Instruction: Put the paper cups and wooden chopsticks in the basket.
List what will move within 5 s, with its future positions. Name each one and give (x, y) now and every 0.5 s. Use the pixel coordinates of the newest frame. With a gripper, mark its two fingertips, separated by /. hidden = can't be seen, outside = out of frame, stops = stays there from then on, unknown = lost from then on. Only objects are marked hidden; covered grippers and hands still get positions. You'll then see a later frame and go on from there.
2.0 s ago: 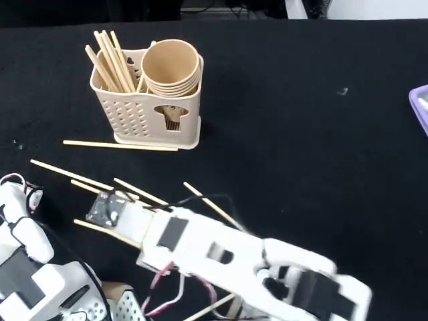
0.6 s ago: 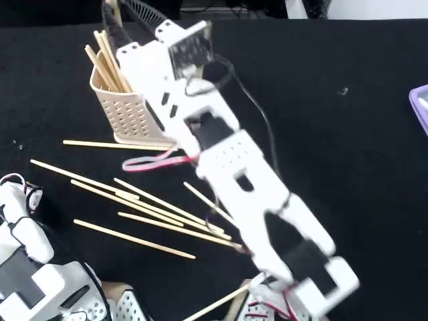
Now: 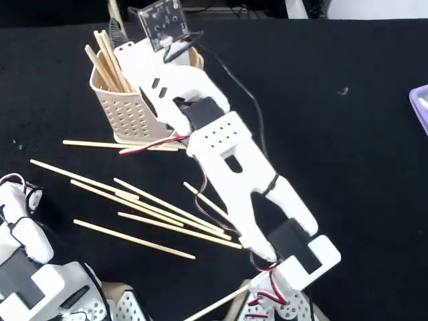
wooden chopstick: (125, 41) (116, 79) stops
wooden chopstick: (222, 300) (222, 300) (222, 300) (222, 300) (222, 300) (222, 300) (222, 301) (221, 302) (214, 298) (202, 289) (190, 277)
left gripper: (32, 201)/(24, 207) (37, 201)/(29, 207) (90, 194)/(75, 199) (165, 213)/(154, 211) (188, 245)/(180, 238) (212, 278)/(205, 265) (231, 306)/(225, 286) (232, 313)/(220, 287) (226, 312)/(213, 285) (214, 306)/(206, 280) (203, 298)/(199, 271)
right gripper: (112, 19)/(130, 9) (169, 86)/(190, 74) (309, 164)/(326, 164) (395, 191)/(407, 199) outside outside outside outside outside outside outside

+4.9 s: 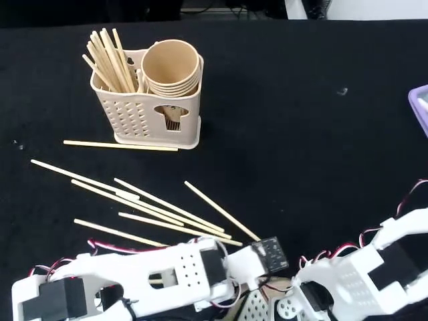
wooden chopstick: (193, 282) (169, 259) (139, 239) (165, 231) (162, 227) (160, 223) (159, 220) (159, 216) (159, 211) (155, 186) (138, 124)
wooden chopstick: (135, 238) (135, 238) (135, 238) (134, 232) (132, 234) (131, 235) (130, 234) (129, 231) (127, 227) (125, 204) (120, 140)
wooden chopstick: (180, 229) (180, 229) (180, 229) (180, 229) (178, 224) (176, 219) stops
left gripper: (204, 301)/(201, 276) (186, 280)/(180, 255) (159, 257)/(152, 235) (152, 245)/(144, 226) (151, 241)/(143, 224) (149, 236)/(142, 222) (145, 233)/(139, 222) (140, 231)/(135, 221) (135, 226)/(131, 218) (130, 202)/(126, 196) (126, 139)/(120, 134)
right gripper: outside outside outside outside outside outside outside outside (397, 180)/(409, 188) (334, 172)/(349, 177) (285, 180)/(302, 180)

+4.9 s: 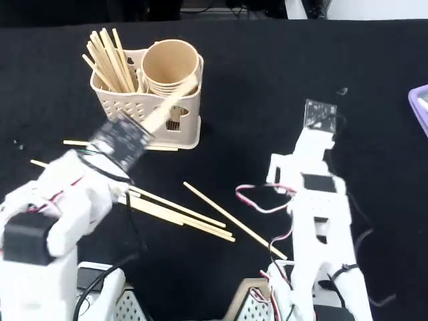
wooden chopstick: (142, 131) (121, 98) (101, 64) (101, 57) (119, 76) stops
wooden chopstick: (122, 147) (112, 113) (103, 79) (105, 67) (115, 80) stops
wooden chopstick: (235, 221) (235, 221) (235, 221) (235, 221) (235, 221) (235, 221) (235, 221) (232, 224) (232, 189) (193, 90) (161, 68)
left gripper: (128, 147)/(123, 141) (116, 108)/(109, 105) (103, 69)/(95, 69) (98, 47)/(84, 51) (63, 76)/(47, 84) (17, 130)/(9, 137) (48, 167)/(32, 173) (55, 175)/(37, 181) stops
right gripper: (286, 179)/(302, 179) (282, 182)/(298, 182) (278, 185)/(295, 185) (269, 188)/(285, 187) (244, 200)/(260, 194) (221, 214)/(235, 205) (214, 215)/(226, 207) (213, 215)/(219, 211) (226, 186)/(231, 184) (190, 85)/(198, 82) (154, 53)/(165, 49)

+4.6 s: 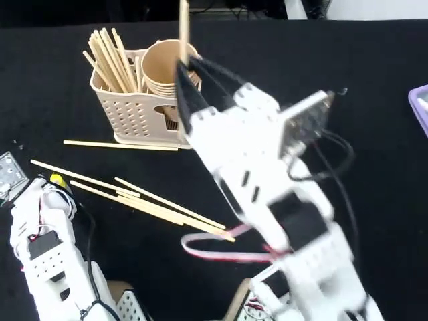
wooden chopstick: (183, 67) (156, 69) (129, 70) (118, 75) stops
wooden chopstick: (120, 146) (120, 146) (120, 146) (120, 146) (120, 146) (120, 146) (120, 146) (120, 147) (120, 154) (120, 155) (121, 161)
left gripper: (55, 176)/(37, 181) (55, 176)/(37, 181) (55, 176)/(37, 181) (55, 176)/(37, 181) (37, 157)/(20, 163) (36, 142)/(18, 148) (55, 138)/(34, 142) (71, 139)/(47, 141) (66, 159)/(34, 156) (68, 148)/(36, 148) (81, 163)/(46, 160)
right gripper: (180, 62)/(189, 58) (147, 51)/(160, 47) (114, 41)/(131, 36) (132, 69)/(150, 61) (198, 129)/(215, 123) (229, 164)/(245, 159) (230, 178)/(246, 173) (231, 190)/(247, 184) stops

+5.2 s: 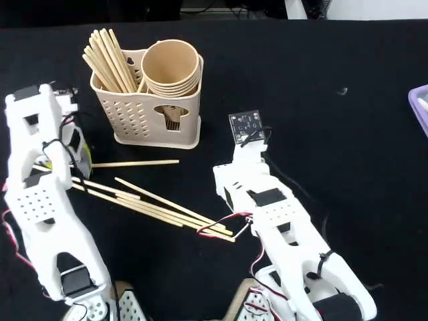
wooden chopstick: (86, 182) (86, 182) (86, 182) (86, 183) hidden (29, 181) (15, 188) (26, 200) (28, 190) (27, 146) (44, 52)
wooden chopstick: (125, 205) (125, 205) (125, 205) (122, 209) (104, 224) (81, 209) (74, 210) (78, 217) (70, 214) (48, 159) (53, 60)
wooden chopstick: (174, 214) (174, 214) (174, 214) (173, 216) (169, 225) stops
wooden chopstick: (176, 219) (176, 219) (176, 219) (173, 224) (164, 245) (164, 245) (164, 245) (164, 249) (163, 260) (164, 257) (164, 255)
left gripper: (87, 173)/(51, 167) (89, 173)/(58, 182) (89, 171)/(66, 196) (81, 167)/(71, 202) (67, 179)/(62, 194) (33, 178)/(28, 184) (18, 185)/(13, 190) (33, 196)/(26, 202) (33, 189)/(28, 193) (16, 136)/(11, 140) (19, 19)/(11, 24)

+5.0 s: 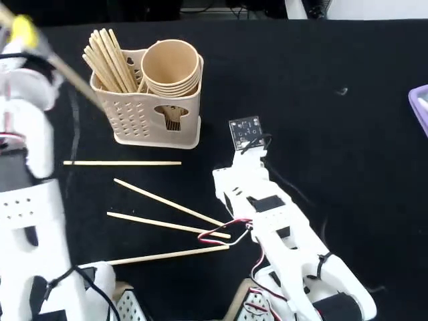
wooden chopstick: (116, 79) (116, 79) (116, 79) (116, 79) (117, 82) (115, 92) (116, 87) (117, 80) stops
wooden chopstick: (119, 76) (119, 76) (119, 76) (119, 76) (120, 79) (118, 89) (118, 84) (120, 78) stops
wooden chopstick: (115, 80) (115, 80) (115, 80) (115, 80) (116, 83) (114, 93) (114, 88) (116, 82) stops
wooden chopstick: (118, 78) (118, 78) (118, 78) (118, 78) (118, 80) (117, 91) (117, 86) (118, 79) stops
wooden chopstick: (44, 52) (87, 33) (95, 28) (98, 26) (102, 28) (104, 37) (99, 29) (94, 20) (98, 35) (104, 44) (113, 63)
wooden chopstick: (53, 60) (94, 41) (102, 36) (104, 34) (107, 37) (108, 47) (104, 39) (99, 29) (103, 43) (109, 52) (117, 66)
left gripper: (19, 19)/(11, 24) (82, 0)/(74, 1) (87, 0)/(79, 0) (90, 0)/(82, 0) (94, 0)/(86, 1) (96, 3)/(87, 5) (91, 2)/(83, 3) (84, 0)/(76, 0) (83, 0)/(68, 0) (92, 0)/(72, 1) (55, 53)/(35, 58)
right gripper: (231, 195)/(246, 189) (231, 195)/(246, 189) (231, 195)/(246, 189) (231, 195)/(246, 189) (231, 195)/(246, 189) (231, 195)/(246, 189) (231, 195)/(246, 189) (231, 195)/(246, 189) (231, 195)/(246, 189) (231, 195)/(246, 189) (219, 205)/(234, 197)

